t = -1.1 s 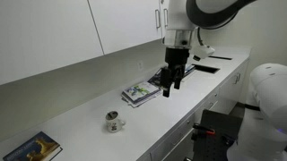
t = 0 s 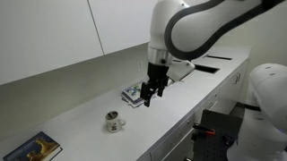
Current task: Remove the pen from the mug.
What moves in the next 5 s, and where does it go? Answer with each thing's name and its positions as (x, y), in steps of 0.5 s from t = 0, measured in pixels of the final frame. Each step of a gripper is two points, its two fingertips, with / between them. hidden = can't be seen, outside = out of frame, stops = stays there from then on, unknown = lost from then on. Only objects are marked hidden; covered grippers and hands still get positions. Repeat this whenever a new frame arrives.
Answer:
orange and black pen: (113, 120) (113, 120) (113, 120) (113, 120) (113, 120) (113, 120) (113, 119) (113, 118) (113, 115) (116, 119) (120, 137)
gripper: (159, 95)/(147, 104) (138, 106)/(124, 114) (123, 108)/(110, 116) (110, 116)/(104, 120) (112, 113)/(105, 116) (114, 114)/(108, 116) (116, 115)/(110, 118) (111, 117)/(109, 118) (111, 109)/(109, 110) (110, 107)/(108, 109) (118, 134)/(117, 136)

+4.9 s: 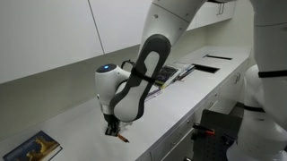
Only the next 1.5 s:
orange and black pen: (120, 137) (120, 141) (120, 146) (120, 150)
gripper: (116, 132)/(115, 135) (124, 137)/(124, 140) (116, 135)/(114, 143) (118, 121)/(110, 134)

